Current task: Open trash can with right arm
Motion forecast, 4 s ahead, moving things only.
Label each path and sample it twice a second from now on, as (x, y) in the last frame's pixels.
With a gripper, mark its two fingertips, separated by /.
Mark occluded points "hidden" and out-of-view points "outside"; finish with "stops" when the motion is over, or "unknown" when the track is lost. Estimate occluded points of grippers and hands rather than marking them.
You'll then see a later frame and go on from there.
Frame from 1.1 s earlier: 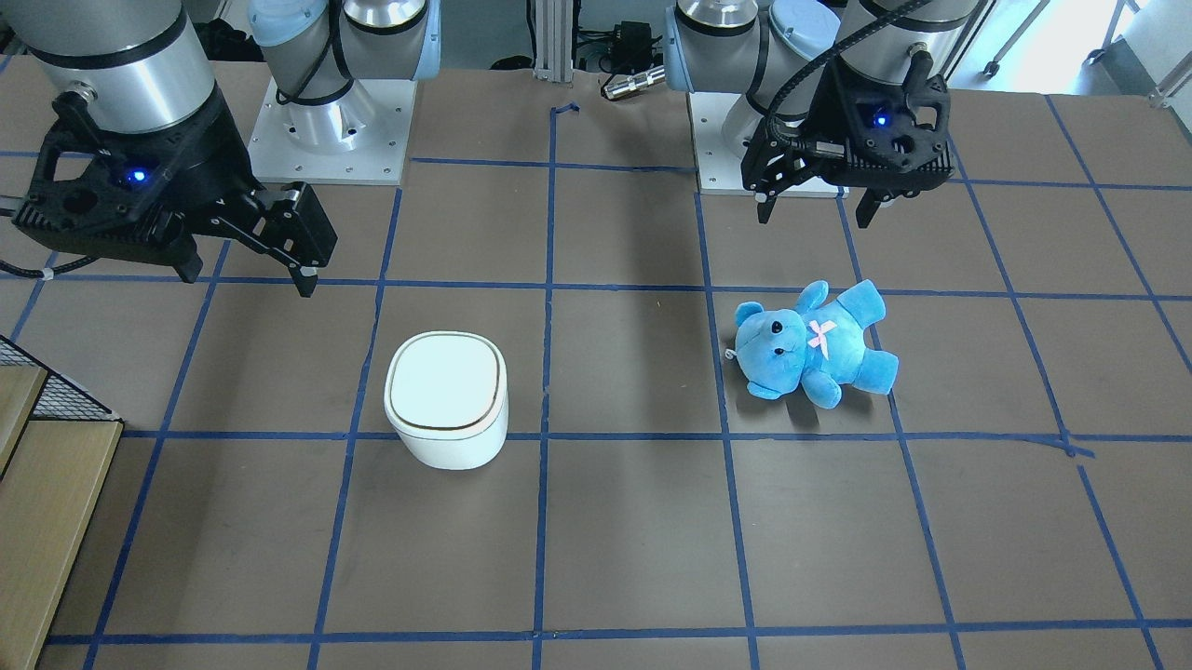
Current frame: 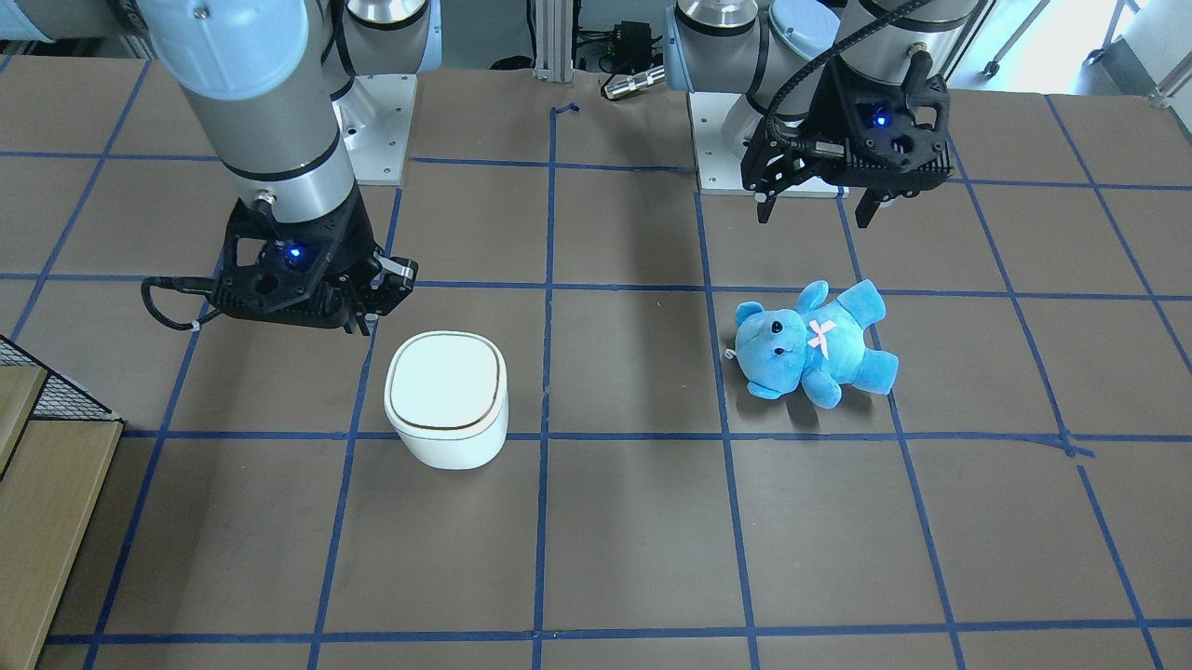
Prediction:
white trash can lid: (445, 380) (445, 380) (445, 380) (445, 380) (445, 380) (445, 380) (447, 378) (456, 371) (466, 363)
left gripper: (367, 333)/(350, 331) (388, 363)/(372, 361) (408, 389)/(391, 387) (412, 360)/(365, 354) (410, 334)/(338, 326) (400, 314)/(307, 303) (392, 297)/(282, 284) stops

